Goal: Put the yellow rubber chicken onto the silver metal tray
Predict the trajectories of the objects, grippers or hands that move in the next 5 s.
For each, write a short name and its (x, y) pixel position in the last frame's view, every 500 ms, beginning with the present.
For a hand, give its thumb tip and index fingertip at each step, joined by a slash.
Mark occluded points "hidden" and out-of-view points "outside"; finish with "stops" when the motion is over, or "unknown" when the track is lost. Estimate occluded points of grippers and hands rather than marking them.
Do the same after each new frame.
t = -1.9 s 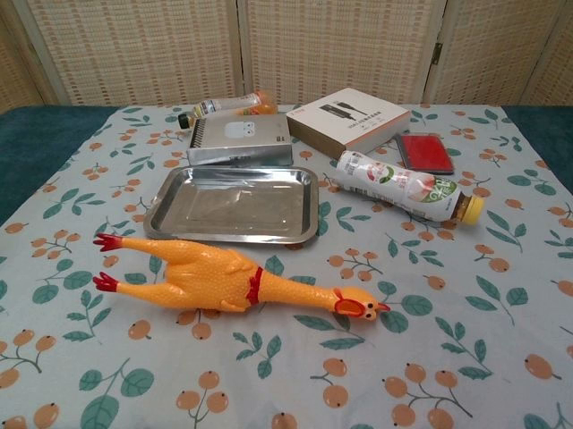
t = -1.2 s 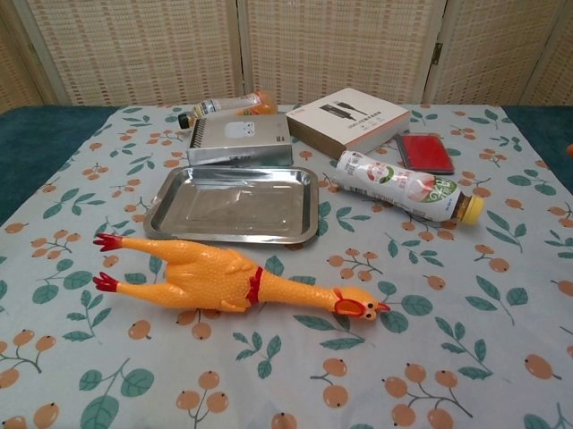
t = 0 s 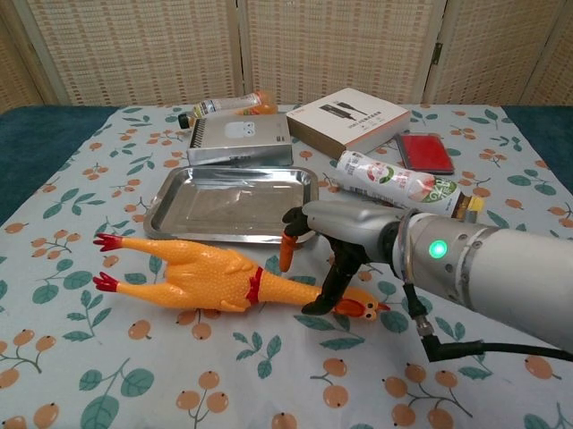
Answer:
yellow rubber chicken: (231, 282) (231, 282) (224, 293) (215, 268) (202, 246) (185, 222) (149, 228) (125, 222) (132, 220) (143, 215) (149, 220)
left robot hand: outside outside outside outside outside (0, 273)/(49, 173) (72, 265)/(133, 170) (114, 252)/(163, 167) (112, 249)/(139, 182) (118, 240)/(136, 182) (121, 250)/(155, 178)
right robot hand: (304, 310)/(284, 269) (303, 318)/(287, 279) (298, 315)/(296, 290) (281, 282)/(281, 256) (267, 254)/(269, 227) (254, 227)/(259, 198) (220, 230)/(224, 201) (190, 231)/(201, 200) (199, 226)/(208, 195) (209, 221)/(219, 191) (214, 222)/(228, 192)

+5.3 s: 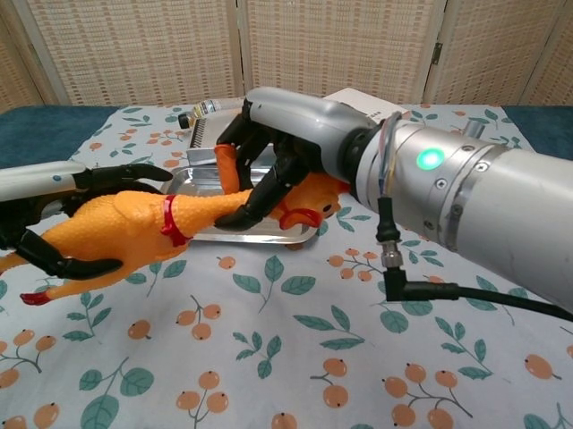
yellow rubber chicken: (149, 228) (148, 218) (152, 212) (164, 215) (190, 209) (218, 188) (247, 176) (244, 187) (250, 194) (259, 200) (268, 201)
left robot hand: (120, 265)/(170, 177) (117, 251)/(168, 173) (122, 239)/(155, 181) (122, 255)/(154, 184) (110, 267)/(163, 176) (80, 220)/(130, 132) (29, 165)/(57, 80) (21, 186)/(58, 105) (33, 197)/(71, 118) stops
right robot hand: (217, 223)/(231, 193) (216, 222)/(231, 191) (218, 221)/(233, 191) (226, 215)/(242, 185) (247, 200)/(264, 171) (271, 188)/(289, 163) (292, 180)/(310, 158) (280, 199)/(298, 183) (284, 211)/(302, 197) (296, 218)/(311, 202) (307, 219)/(316, 188)

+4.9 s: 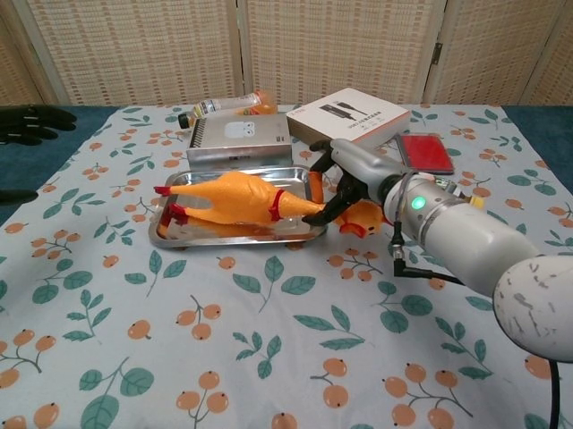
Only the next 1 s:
yellow rubber chicken: (264, 202) (284, 198) (278, 206)
left robot hand: (36, 195)/(74, 118) (36, 193)/(74, 117) (5, 190)/(51, 108)
right robot hand: (304, 219)/(318, 202) (315, 217)/(308, 133) (331, 193)/(321, 100)

